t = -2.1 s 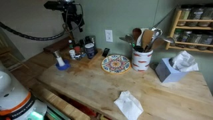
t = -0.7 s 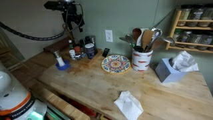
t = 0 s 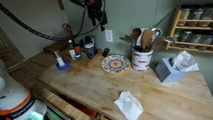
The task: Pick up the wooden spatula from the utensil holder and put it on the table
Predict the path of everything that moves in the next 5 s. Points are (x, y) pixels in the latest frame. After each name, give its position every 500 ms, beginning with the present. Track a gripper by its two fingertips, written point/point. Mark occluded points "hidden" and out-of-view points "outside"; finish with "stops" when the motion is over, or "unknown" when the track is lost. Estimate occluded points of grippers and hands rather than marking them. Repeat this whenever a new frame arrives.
gripper: (103, 31)/(95, 27) (125, 30)/(119, 24) (139, 28)/(136, 22) (139, 27)/(137, 21) (141, 32)/(141, 26) (142, 35)/(145, 28) (143, 35)/(147, 28) (143, 37)/(148, 31) (144, 38)/(148, 32) (143, 37)/(147, 31) (147, 36)/(148, 32)

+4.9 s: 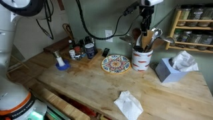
light wooden spatula: (145, 45) (145, 45) (144, 44) (144, 40) (143, 30) (142, 19) (130, 20) (116, 24) (105, 37) (97, 47) (95, 48)
gripper: (146, 36)/(148, 32) (148, 35)/(149, 34) (147, 36)/(147, 36) (148, 30)/(149, 29) (150, 13)/(151, 13) (148, 1)/(148, 1) outside (121, 8)/(121, 8) (112, 26)/(112, 26) (104, 38)/(104, 38) (102, 39)/(102, 38)

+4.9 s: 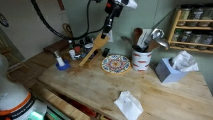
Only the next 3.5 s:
light wooden spatula: (95, 48) (95, 50) (99, 58) (100, 60) (101, 67) stops
gripper: (103, 39)/(103, 38) (102, 42)/(102, 42) (107, 53)/(106, 52) (110, 54)/(109, 54) (114, 58)/(113, 53) (115, 58)/(112, 49) (112, 39)/(105, 34) (99, 20)/(88, 18)

